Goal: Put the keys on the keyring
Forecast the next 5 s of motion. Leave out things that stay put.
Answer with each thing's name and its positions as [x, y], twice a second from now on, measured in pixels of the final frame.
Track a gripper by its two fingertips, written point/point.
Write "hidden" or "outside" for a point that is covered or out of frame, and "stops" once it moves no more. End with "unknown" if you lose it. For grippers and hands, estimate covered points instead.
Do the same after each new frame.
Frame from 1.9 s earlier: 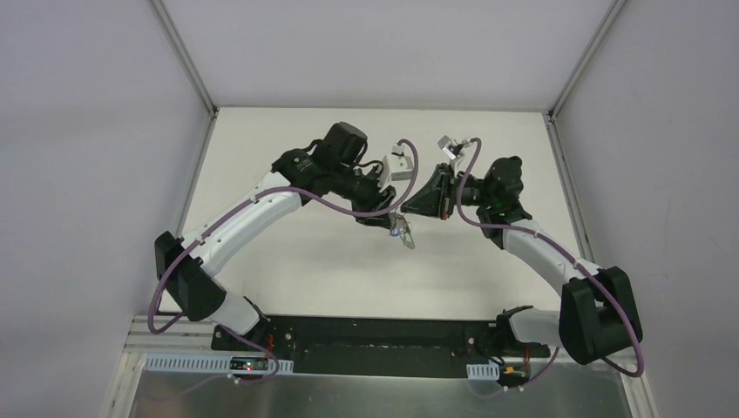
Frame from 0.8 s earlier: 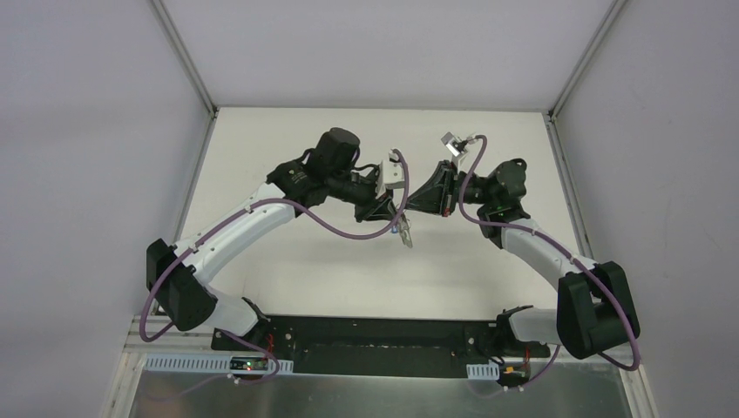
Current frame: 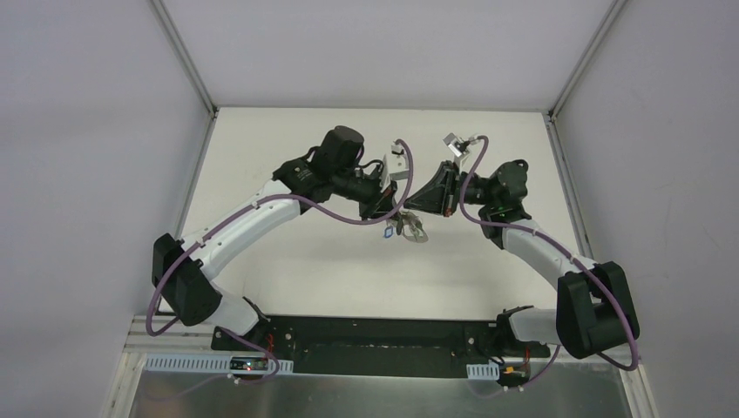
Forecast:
key with blue tag: [388, 232] [390, 231] [387, 232] [401, 220] [399, 227] [392, 229] [391, 232] [391, 229] [396, 228] [394, 231] [386, 238]
robot's left gripper: [403, 215]/[403, 216] [404, 216]/[405, 217] [409, 214]/[409, 215] [409, 208]/[410, 211] [403, 202]/[404, 211] [403, 200]/[405, 209] [407, 205]/[407, 209] [409, 207]/[409, 209] [410, 207]/[411, 208] [403, 209]/[403, 210] [398, 217]/[399, 218]

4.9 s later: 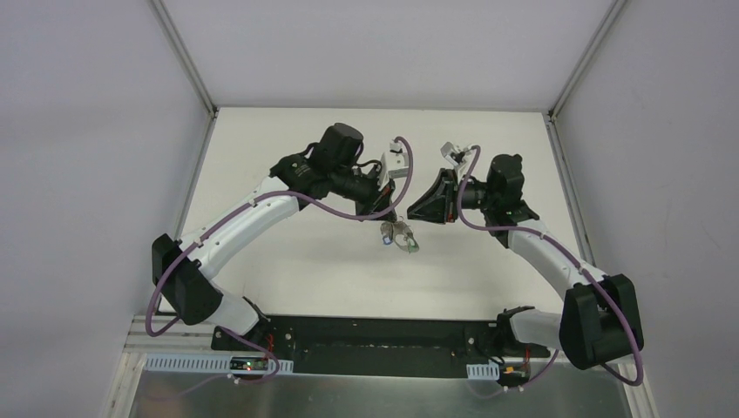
key with blue tag: [387, 239] [383, 235] [395, 245] [398, 243] [392, 235] [398, 235] [410, 234] stops
key with green tag: [411, 242] [401, 246] [391, 248] [388, 246] [393, 242] [399, 241] [399, 243] [398, 246] [401, 242] [384, 237] [405, 243]

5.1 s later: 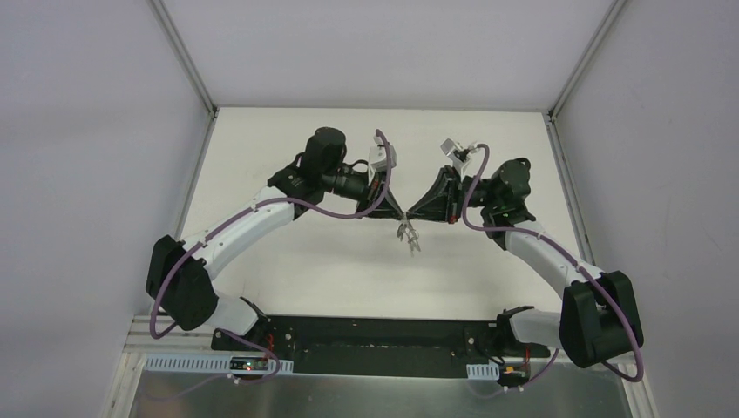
large metal keyring plate: [409, 234] [411, 236] [409, 238] [411, 238] [410, 238] [410, 237] [411, 237] [407, 237] [403, 238] [403, 238] [394, 241]
key with blue tag: [409, 237] [396, 233] [414, 236] [413, 238] [417, 243] [417, 244] [414, 242] [415, 241] [417, 239] [412, 244] [382, 247]
robot's left gripper: [405, 213]/[405, 215] [397, 214]/[397, 222] [405, 223]/[405, 235] [409, 218]/[409, 232] [411, 221]/[411, 230] [406, 227]/[406, 229] [401, 222]/[401, 223] [401, 221]/[401, 223] [396, 219]/[396, 221] [396, 219]/[396, 221] [385, 226]/[385, 228]

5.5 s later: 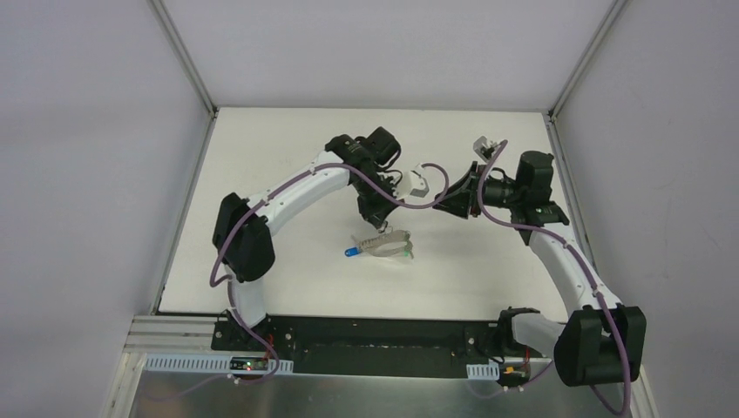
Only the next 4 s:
key with blue tag: [352, 251] [349, 244] [346, 237] [344, 231] stops
key with green tag: [408, 255] [406, 261] [405, 266] [402, 273] [395, 280] stops
silver key with black tag: [382, 230] [377, 244] [372, 258] [366, 273] [358, 280] stops
robot's left gripper: [382, 224]/[382, 226] [384, 200]/[385, 201] [381, 254]/[382, 255] [366, 271]/[367, 273] [348, 273]/[355, 286] [328, 220]/[339, 239] [278, 175]/[309, 197] [245, 177]/[285, 188] [239, 184]/[279, 194]
robot's right gripper: [433, 203]/[435, 197] [442, 198]/[445, 193] [445, 198]/[447, 192] [447, 198]/[450, 193] [448, 198]/[451, 192] [454, 183]/[470, 169] [462, 183]/[486, 177] [464, 179]/[490, 177] [469, 181]/[496, 178]

